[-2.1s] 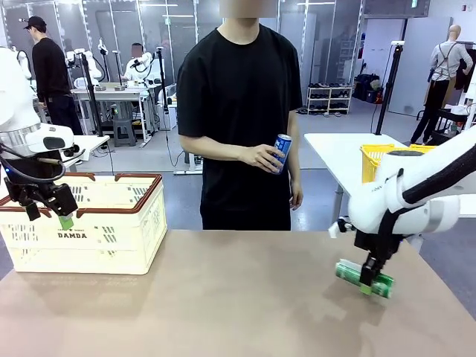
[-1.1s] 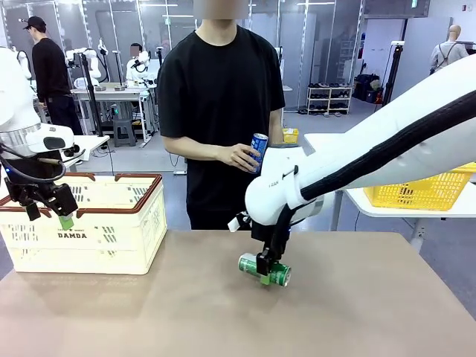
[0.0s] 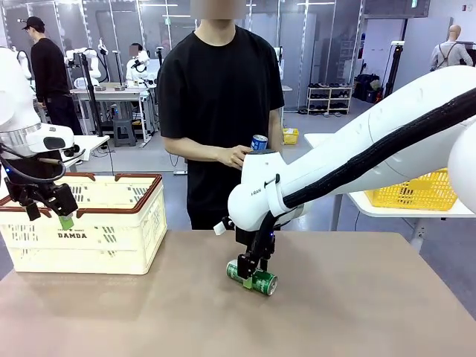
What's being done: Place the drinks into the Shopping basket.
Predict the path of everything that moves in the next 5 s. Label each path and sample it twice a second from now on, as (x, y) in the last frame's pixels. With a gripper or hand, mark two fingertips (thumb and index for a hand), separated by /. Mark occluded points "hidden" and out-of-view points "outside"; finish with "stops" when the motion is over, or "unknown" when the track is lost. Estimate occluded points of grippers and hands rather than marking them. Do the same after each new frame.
blue drink can: (257, 155) hidden (271, 158) (273, 161) (274, 163) (273, 166) (269, 215) (267, 242) (266, 248) stops
hand on the left: (250, 150)/(261, 156) (257, 151)/(267, 157) (263, 153)/(273, 160) (266, 155)/(276, 162) (267, 157)/(277, 164) (266, 160)/(275, 167) (260, 205)/(269, 218) (259, 228)/(259, 248) (261, 228)/(254, 248) (263, 224)/(257, 235) (262, 222)/(258, 232)
hand on the right: outside outside (286, 201)/(287, 209) (289, 202)/(290, 210) (290, 203)/(291, 211) (290, 204)/(291, 211) (292, 201)/(292, 208) (296, 197)/(295, 203) (304, 197)/(303, 203) (315, 199)/(312, 205) (336, 190)/(337, 195)
robot's left gripper: (67, 227)/(38, 218) (66, 227)/(38, 219) (66, 227)/(38, 218) (66, 227)/(38, 218) (66, 227)/(38, 218) (77, 226)/(50, 216) (174, 222)/(155, 202) (200, 226)/(187, 203) (173, 229)/(161, 204) (127, 263)/(116, 235) (129, 263)/(117, 235)
robot's right gripper: (265, 270)/(249, 285) (273, 256)/(256, 273) (335, 254)/(320, 274) (389, 274)/(374, 298) (394, 274)/(379, 297) stops

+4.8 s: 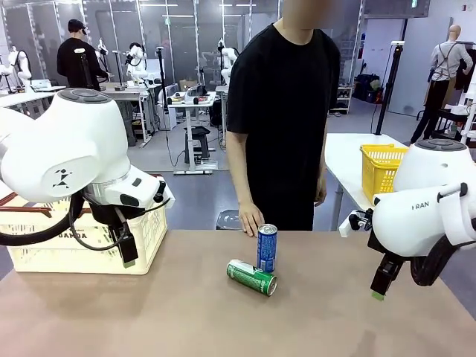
blue drink can: hidden hidden hidden hidden (334, 138) (280, 152) (266, 155) (266, 155) (274, 155) (284, 156) (292, 156)
hand on the left: (263, 224)/(257, 235) (261, 219)/(259, 227) (252, 215)/(254, 222) (236, 208)/(239, 216) (244, 181)/(250, 192) (264, 148)/(274, 161) (252, 152)/(260, 162) (253, 152)/(264, 162) (264, 149)/(273, 161) (274, 149)/(283, 162) (283, 149)/(291, 162)
hand on the right: (317, 200)/(315, 206) (365, 174)/(369, 179) (391, 159)/(401, 164) (374, 134)/(384, 142) (333, 127)/(344, 140) (281, 142)/(291, 157) (264, 146)/(274, 161) (263, 147)/(271, 162) (273, 146)/(281, 161) (282, 146)/(290, 162) (290, 147)/(299, 163)
robot's left gripper: (129, 264)/(118, 236) (130, 264)/(118, 236) (171, 245)/(173, 216) (230, 240)/(246, 216) (236, 242)/(255, 220) (235, 250)/(256, 228) (236, 271)/(257, 251) (237, 283)/(257, 263) (237, 288)/(255, 267) (236, 291)/(253, 272) (242, 290)/(251, 280)

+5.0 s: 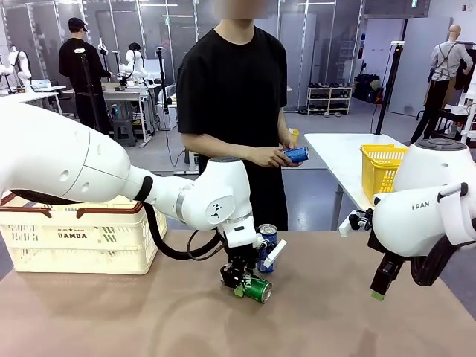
green drink can: (247, 284) (247, 285) (242, 272) (223, 246) (203, 230) (190, 217) (178, 205) (143, 196) (107, 188) (72, 179) (71, 182)
blue drink can: (292, 156) (301, 158) (311, 159) (322, 161) (320, 163) (305, 163) (290, 164) (283, 163) (275, 163) (268, 163) (280, 165)
hand on the left: (283, 149)/(291, 162) (290, 150)/(298, 163) (300, 151)/(307, 163) (311, 153)/(318, 164) (309, 156)/(317, 166) (295, 157)/(304, 165) (281, 158)/(291, 165) (274, 157)/(283, 165) (267, 157)/(276, 165) (260, 157)/(269, 165) (271, 159)/(282, 168)
hand on the right: (290, 147)/(299, 163) (298, 147)/(307, 164) (308, 149)/(317, 166) (320, 152)/(327, 169) (320, 159)/(326, 174) (311, 171)/(311, 183) (301, 183)/(296, 191) (293, 186)/(290, 194) (285, 189)/(285, 197) (277, 193)/(279, 200) (289, 196)/(290, 203)
robot's left gripper: (242, 290)/(251, 280) (247, 286)/(248, 286) (242, 282)/(252, 268) (215, 252)/(227, 239) (202, 245)/(214, 233) (203, 248)/(216, 236) (174, 215)/(185, 202) (106, 184)/(112, 173) (76, 188)/(79, 177) stops

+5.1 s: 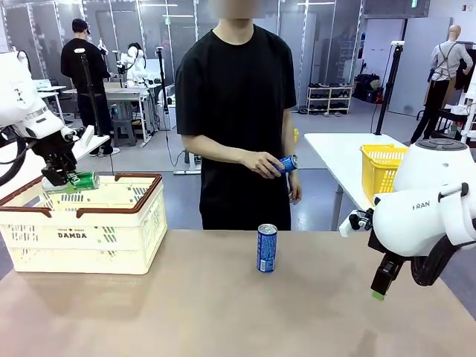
green drink can: (71, 183) (69, 193) (74, 209) (78, 225) (81, 238) (83, 244) stops
blue drink can: (283, 166) (294, 169) (304, 171) (305, 172) (297, 171) (288, 170) (279, 169) (270, 169) (264, 169) (272, 168) (282, 169)
hand on the left: (274, 159)/(284, 168) (285, 162)/(294, 171) (294, 165)/(303, 174) (295, 165)/(304, 175) (288, 164)/(297, 173) (279, 163)/(288, 171) (270, 161)/(279, 170) (261, 162)/(270, 170) (255, 162)/(264, 171) (262, 161)/(271, 169) (273, 162)/(282, 170)
hand on the right: (291, 196)/(292, 204) (302, 200)/(302, 207) (313, 204)/(311, 210) (313, 205)/(311, 210) (304, 204)/(303, 209) (294, 202)/(293, 208) (285, 200)/(284, 206) (276, 200)/(276, 207) (271, 201)/(270, 207) (278, 199)/(277, 206) (288, 199)/(287, 206)
robot's left gripper: (72, 192)/(78, 182) (67, 203)/(74, 194) (74, 217)/(82, 208) (78, 232)/(86, 224) (82, 244)/(90, 235) (82, 246)/(91, 236) (79, 246)/(92, 233) (75, 239)/(89, 225) (78, 232)/(89, 218) (76, 232)/(87, 218) (78, 211)/(90, 196)

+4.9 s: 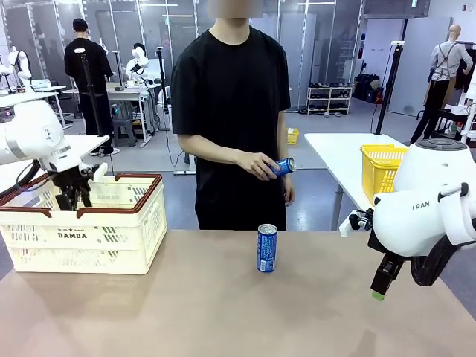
blue drink can: (281, 168) (287, 171) (292, 173) (295, 175) (290, 173) (301, 187) (335, 227) (341, 249) stops
hand on the left: (271, 161)/(280, 170) (278, 165)/(287, 173) (285, 168)/(294, 176) (290, 169)/(298, 178) (285, 166)/(293, 175) (295, 179)/(304, 188) (327, 215)/(337, 226) (332, 234)/(340, 248) (292, 213)/(297, 218) (274, 214)/(276, 219) (257, 215)/(254, 220)
hand on the right: (286, 199)/(286, 206) (292, 199)/(291, 205) (299, 199)/(297, 205) (302, 198)/(300, 204) (295, 197)/(294, 203) (297, 194)/(296, 200) (304, 190)/(302, 196) (304, 186)/(302, 193) (312, 192)/(310, 199) (316, 196)/(313, 203) (319, 200)/(317, 207)
robot's left gripper: (78, 220)/(89, 206) (83, 191)/(99, 175) (93, 196)/(114, 178) (92, 196)/(113, 178) (122, 195)/(143, 176) (190, 195)/(211, 177) (228, 210)/(250, 195) (211, 201)/(234, 187) (181, 220)/(207, 206) (176, 230)/(201, 215) (180, 230)/(206, 216)

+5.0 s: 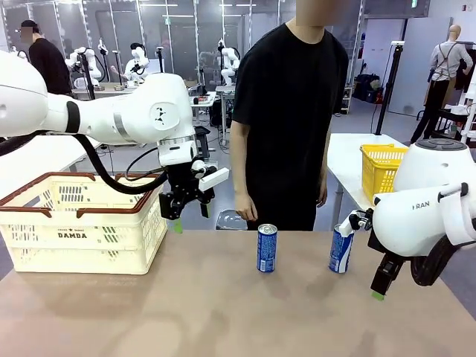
blue drink can: (266, 248) (266, 248) (266, 248) (266, 248) (266, 248) (266, 248) (266, 248) (264, 246) (258, 241) (248, 232) (228, 218)
hand on the left: (257, 215)/(254, 220) (238, 218)/(234, 223) (216, 220)/(211, 225) (200, 220)/(195, 224) (189, 219)/(184, 223) (182, 218)/(177, 223) stops
hand on the right: (319, 200)/(317, 207) (313, 204)/(312, 210) (303, 207)/(302, 213) (291, 206)/(290, 211) (280, 204)/(278, 210) (271, 202)/(269, 209) stops
robot's left gripper: (180, 230)/(206, 216) (221, 222)/(245, 208) (243, 225)/(266, 213) (250, 228)/(274, 216) (250, 235)/(274, 223) (253, 240)/(277, 228) (258, 244)/(279, 232) (262, 246)/(273, 239) (258, 249)/(272, 242) (243, 228)/(259, 222) (224, 213)/(240, 208)

